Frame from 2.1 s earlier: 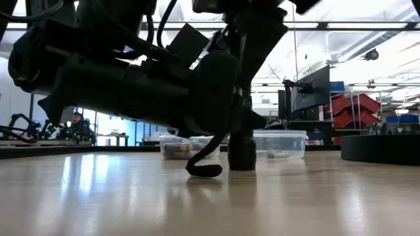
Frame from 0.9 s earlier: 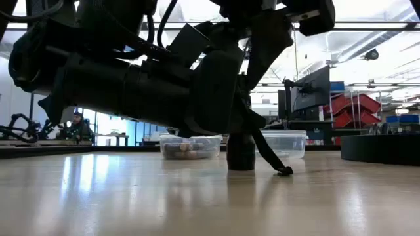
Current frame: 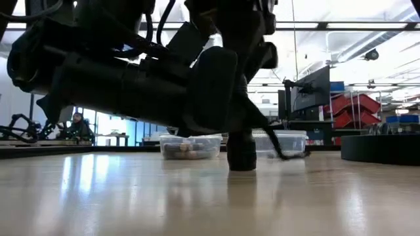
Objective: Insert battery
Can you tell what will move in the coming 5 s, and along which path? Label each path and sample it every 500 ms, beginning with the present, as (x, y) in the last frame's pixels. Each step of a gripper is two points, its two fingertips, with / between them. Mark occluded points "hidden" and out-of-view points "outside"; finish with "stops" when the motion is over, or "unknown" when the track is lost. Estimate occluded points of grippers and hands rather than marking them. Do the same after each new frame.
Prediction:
left gripper: (266, 123)/(255, 122) (264, 122)/(255, 122) (264, 122)/(255, 122) (251, 138)/(242, 134) (246, 144)/(238, 139) (251, 138)/(243, 135) (260, 129)/(250, 127) (268, 122)/(257, 122) (263, 128)/(253, 127) stops
right gripper: (234, 89)/(243, 87) (240, 66)/(223, 65) (249, 82)/(228, 81) (251, 92)/(226, 88) (249, 96)/(230, 92) (246, 98)/(234, 95) (243, 100)/(235, 97) (241, 102)/(236, 98) (237, 103)/(233, 98) (241, 63)/(227, 62) (246, 88)/(230, 86)

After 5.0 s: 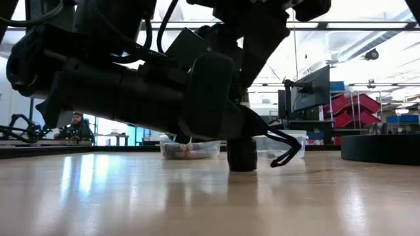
left gripper: (266, 128)/(256, 127) (266, 128)/(256, 127) (266, 128)/(256, 127) (269, 129)/(258, 128) (270, 122)/(259, 122) (269, 118)/(259, 118) (268, 118)/(258, 118) (267, 118)/(257, 118) (266, 118)/(257, 118) (266, 117)/(257, 118) (260, 118)/(252, 118)
right gripper: (246, 88)/(230, 86) (241, 88)/(233, 85) (235, 85)/(238, 82) (233, 86)/(240, 82) (235, 90)/(240, 85) (238, 88)/(236, 84) (243, 87)/(234, 84) (237, 84)/(243, 82) (235, 84)/(246, 82) (234, 85)/(247, 83) (240, 76)/(251, 73)

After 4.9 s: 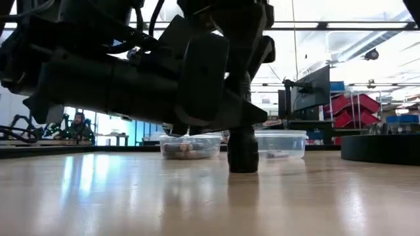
black flashlight with wrist strap: (241, 123) (215, 123) (121, 137) (28, 150) (28, 151) (30, 152) (25, 152) (23, 152) (27, 152) stops
left gripper: (266, 117)/(257, 117) (233, 125)/(236, 120) (143, 142)/(134, 138) (52, 159)/(31, 155) (31, 155)/(16, 151) (60, 138)/(52, 134) (38, 140)/(33, 137) (41, 136)/(37, 133) (125, 116)/(120, 112) (166, 132)/(160, 129) (182, 156)/(175, 153)
right gripper: (234, 85)/(247, 83) (262, 38)/(265, 34) (236, 75)/(236, 69) (210, 113)/(207, 105) (221, 167)/(219, 157) (232, 189)/(216, 177) (236, 190)/(225, 178) (240, 180)/(234, 171) (276, 158)/(272, 152) (295, 129)/(292, 124) (289, 141)/(289, 137)

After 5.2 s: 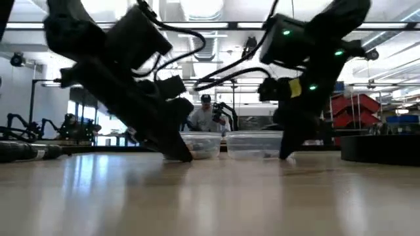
nearly empty clear plastic tub: (261, 145) (241, 143) (240, 144) (240, 144) (240, 144) hidden hidden (240, 144) (240, 144) hidden hidden
round black wall clock: (396, 149) (396, 149) (396, 149) (395, 150) (379, 151) (325, 152) (317, 152) (310, 153) (296, 153) (266, 159) (264, 159)
left gripper: (190, 161)/(182, 157) (192, 152)/(183, 153) (217, 132)/(210, 133) (227, 126)/(215, 132) (255, 134)/(240, 139) (289, 172)/(275, 164) (260, 170)/(255, 164) (231, 168)/(235, 164) (211, 167)/(219, 163) (115, 171)/(133, 161) (124, 173)/(139, 167)
right gripper: (283, 159)/(285, 154) (256, 135)/(254, 131) (322, 128)/(318, 124) (358, 129)/(354, 125) (339, 129)/(335, 125) (303, 103)/(299, 98) (343, 124)/(336, 119) (383, 146)/(373, 140) (385, 153)/(366, 147) (385, 123)/(360, 127) (400, 159)/(372, 156)

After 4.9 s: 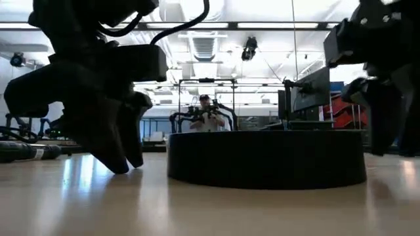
round black wall clock: (266, 159) (253, 159) (238, 159) (223, 159) (208, 159) (205, 159) (199, 159) (194, 129) (192, 105) stops
left gripper: (123, 173)/(138, 167) (130, 174)/(145, 168) (122, 165)/(138, 160) (111, 153)/(127, 151) (100, 142)/(117, 142) (107, 154)/(123, 151) (112, 164)/(126, 159) (114, 165)/(128, 161) (119, 167)/(131, 162) (119, 168)/(131, 162) (115, 168)/(129, 164)
right gripper: (408, 156)/(378, 155) (369, 169)/(348, 161) (350, 168)/(333, 160) (336, 165)/(320, 156) (322, 161)/(308, 153) (313, 169)/(297, 153) (303, 174)/(286, 153) (274, 138)/(279, 117) (255, 110)/(266, 88) stops

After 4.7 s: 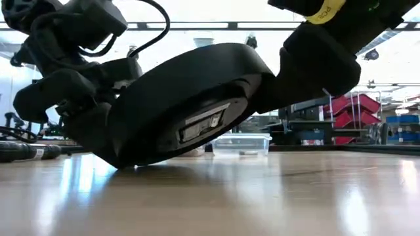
round black wall clock: (190, 105) (189, 107) (188, 108) (187, 104) (189, 102) (205, 84) (230, 83) (256, 87) (260, 94) (264, 102) (268, 109)
left gripper: (119, 168)/(131, 163) (112, 168)/(127, 164) (107, 168)/(124, 166) (108, 167)/(124, 166) (107, 165)/(122, 164) (95, 122)/(109, 122) (114, 85)/(128, 81) (140, 52)/(155, 43) (162, 83)/(170, 78) (183, 115)/(185, 113) (205, 146)/(199, 148)
right gripper: (253, 110)/(264, 90) (255, 112)/(263, 92) (254, 112)/(258, 87) (245, 108)/(238, 58) (239, 105)/(240, 64) (254, 48)/(248, 26) (257, 32)/(251, 20) (256, 30)/(252, 24) (254, 42)/(250, 35) (251, 54)/(249, 45) (249, 66)/(247, 56)

